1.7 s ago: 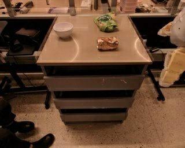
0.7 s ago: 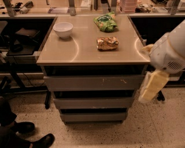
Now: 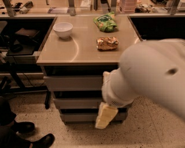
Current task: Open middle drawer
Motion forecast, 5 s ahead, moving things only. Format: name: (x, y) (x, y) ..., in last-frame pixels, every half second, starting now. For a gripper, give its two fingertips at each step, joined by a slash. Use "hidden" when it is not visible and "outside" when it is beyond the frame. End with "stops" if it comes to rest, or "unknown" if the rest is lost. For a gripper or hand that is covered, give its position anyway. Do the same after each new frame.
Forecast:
robot gripper: (105, 73)/(99, 127) (99, 79)/(94, 131) (92, 84)/(89, 136) (83, 91)/(83, 138) (80, 90)/(81, 137) (77, 97)/(80, 140) (75, 103)/(79, 144) (78, 103)/(78, 140) (86, 100)/(86, 135) (92, 99)/(91, 131) (98, 97)/(96, 127)

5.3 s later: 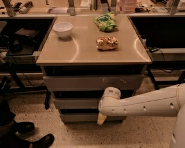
robot gripper: (102, 96)/(99, 124) (108, 92)/(104, 118) (109, 92)/(104, 116) (112, 92)/(106, 113) (113, 92)/(105, 112) (112, 94)/(106, 111) (109, 99)/(107, 106) (109, 99)/(107, 104) (109, 101)/(108, 105) (110, 102)/(108, 107) (110, 103)/(109, 108)

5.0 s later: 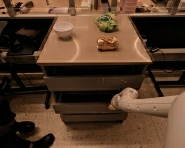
gray drawer: (94, 102) (94, 103) (94, 103) (94, 104) (94, 104) (94, 104) (94, 106) (94, 106) (94, 106) stops
robot gripper: (110, 103)/(109, 108) (111, 103)/(109, 109) (112, 104)/(109, 110) (112, 104)/(109, 110) (112, 104)/(108, 111) (112, 105)/(108, 112) (113, 107)/(109, 115) (113, 107)/(109, 116) (113, 108)/(109, 116) (113, 109)/(109, 117) (112, 111)/(110, 118)

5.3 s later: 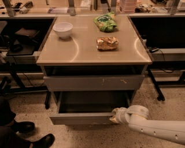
gray drawer: (94, 108) (94, 109) (94, 109) (94, 109) (94, 110) (94, 110) (94, 110) (94, 111) stops
robot gripper: (112, 112)/(110, 119) (113, 112)/(110, 120) (113, 113)/(111, 121) (113, 114)/(111, 121) (114, 114)/(111, 122) (114, 115)/(111, 123) (114, 116)/(111, 124) (114, 116)/(112, 125) (114, 117)/(112, 125) stops

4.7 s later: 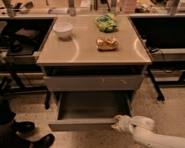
gray drawer: (94, 112) (94, 112) (94, 112) (94, 113) (94, 113) (94, 113) (94, 114) (94, 114) (94, 115) stops
robot gripper: (114, 118)/(111, 126) (115, 119)/(112, 127) (115, 119)/(112, 128) (115, 120)/(112, 128) (115, 121)/(112, 129) (115, 121)/(112, 129) (116, 121)/(112, 130) (116, 122)/(112, 131) (116, 124)/(113, 132) (116, 125)/(113, 133) (116, 125)/(113, 134)

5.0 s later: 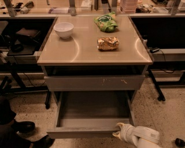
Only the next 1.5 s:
robot gripper: (116, 125)/(113, 134) (116, 125)/(113, 134) (118, 123)/(112, 136) (121, 119)/(112, 138)

